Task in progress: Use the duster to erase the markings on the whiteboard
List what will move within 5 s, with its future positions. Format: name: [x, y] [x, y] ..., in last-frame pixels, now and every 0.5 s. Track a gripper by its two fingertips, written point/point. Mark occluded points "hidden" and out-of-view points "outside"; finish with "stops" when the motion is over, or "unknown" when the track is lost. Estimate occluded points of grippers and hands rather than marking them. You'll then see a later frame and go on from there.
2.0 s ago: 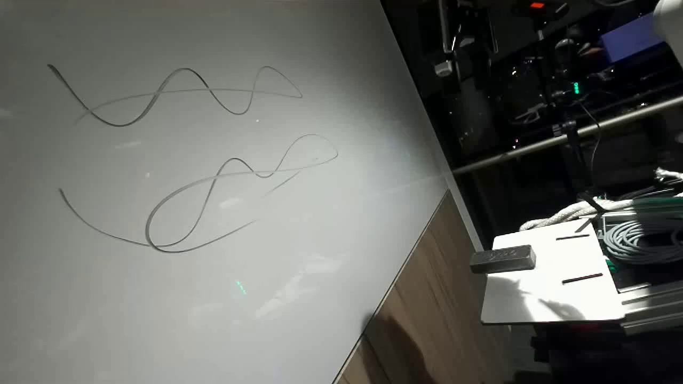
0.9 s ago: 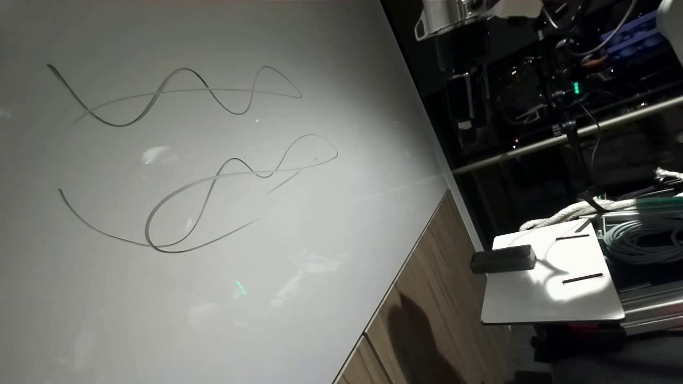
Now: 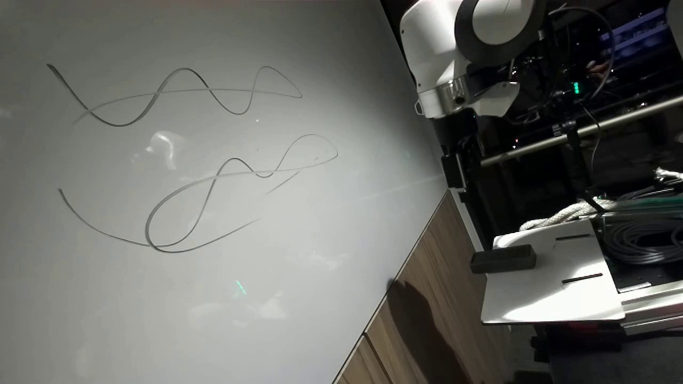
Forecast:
black duster: [503, 259] [503, 259] [503, 259] [503, 259] [503, 259] [503, 259] [502, 260] [491, 257] [480, 255] [435, 229] [322, 158]
gripper: [478, 181]/[468, 201] [490, 203]/[481, 226] [501, 221]/[494, 246] [511, 234]/[506, 260] [516, 242]/[511, 269] [516, 251]/[513, 268] [512, 245]/[508, 271] [509, 246]/[505, 269] [503, 250]/[500, 266] [458, 232]/[454, 247] [353, 166]/[342, 178]

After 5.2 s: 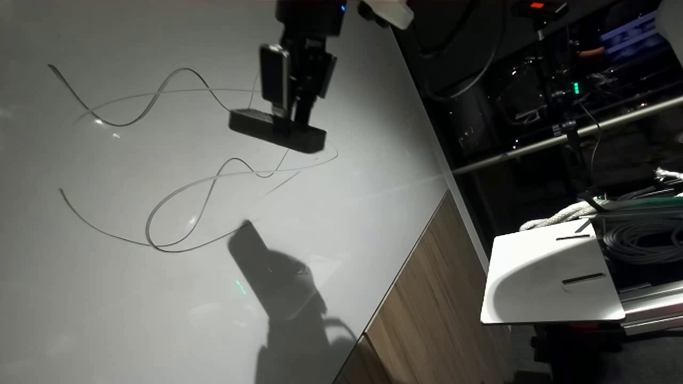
black duster: [277, 130] [158, 60] [121, 79] [89, 105] [87, 118] [168, 96] [247, 75] [304, 62] [309, 69] [242, 69] [188, 71]
gripper: [298, 125]/[280, 132] [186, 59]/[154, 59] [139, 75]/[102, 78] [101, 122]/[57, 133] [108, 119]/[69, 133] [189, 93]/[166, 106] [265, 75]/[250, 87] [321, 63]/[309, 72] [325, 75]/[312, 81] [271, 74]/[254, 79] [201, 84]/[177, 89]

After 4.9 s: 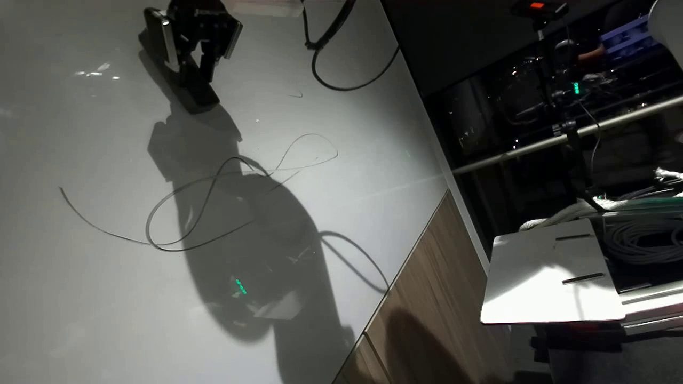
black duster: [184, 69] [218, 79] [283, 70] [322, 63] [317, 79] [299, 81] [259, 97] [193, 136] [108, 182] [76, 207] [131, 202]
gripper: [203, 79]/[178, 84] [226, 88]/[206, 95] [295, 75]/[283, 83] [333, 66]/[322, 73] [327, 83]/[315, 89] [311, 85]/[298, 92] [274, 100]/[258, 108] [219, 137]/[197, 148] [139, 189]/[103, 208] [117, 204]/[77, 227] [169, 202]/[141, 223]

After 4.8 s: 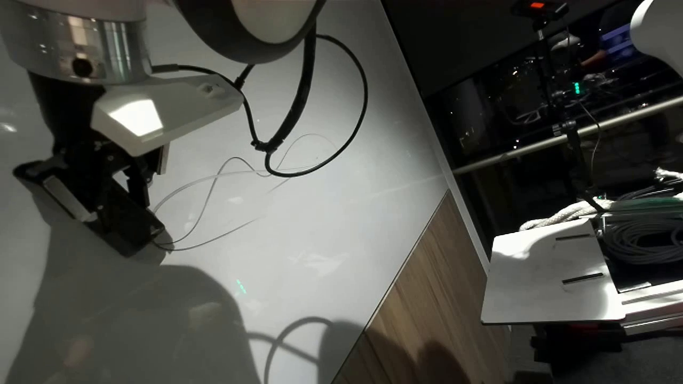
black duster: [91, 208] [193, 194] [254, 163] [307, 135] [334, 129] [343, 138] [352, 147] [341, 146] [325, 149] [297, 163] [257, 188]
gripper: [136, 204]/[101, 227] [218, 191]/[197, 210] [274, 160]/[258, 175] [320, 138]/[306, 147] [355, 122]/[343, 128] [348, 129]/[336, 136] [361, 150]/[351, 158] [344, 143]/[333, 150] [335, 151]/[324, 160] [311, 164]/[299, 175] [274, 187]/[260, 202]

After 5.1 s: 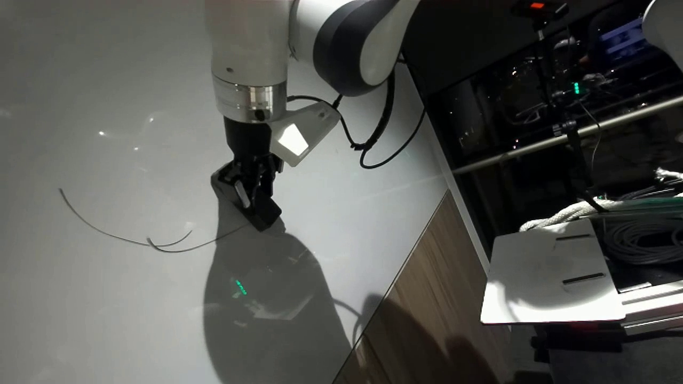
black duster: [246, 195] [152, 228] [71, 229] [72, 184] [176, 161] [292, 168] [373, 161] [431, 168] [478, 188] [519, 208] [533, 225]
gripper: [264, 195]/[249, 211] [182, 228]/[156, 252] [100, 225]/[62, 255] [107, 173]/[75, 196] [203, 158]/[186, 176] [309, 164]/[299, 179] [390, 156]/[381, 170] [440, 153]/[430, 166] [492, 179]/[484, 194] [535, 199]/[532, 216] [544, 215]/[546, 231]

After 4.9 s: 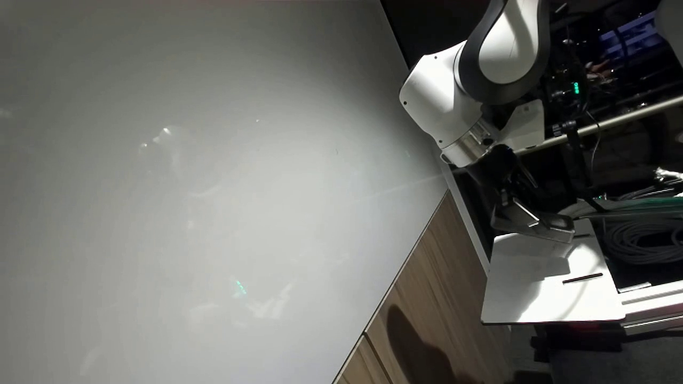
black duster: [533, 224] [539, 232] [526, 230] [505, 233] [497, 243] [503, 256] [509, 262] stops
gripper: [543, 213]/[545, 230] [548, 221]/[551, 237] [539, 221]/[541, 236] [512, 221]/[511, 235] [506, 236]/[505, 250] [512, 248]/[513, 263] [518, 252]/[520, 268] [518, 252]/[520, 268] [513, 246]/[515, 274] [502, 241]/[506, 269] [470, 213]/[470, 237]

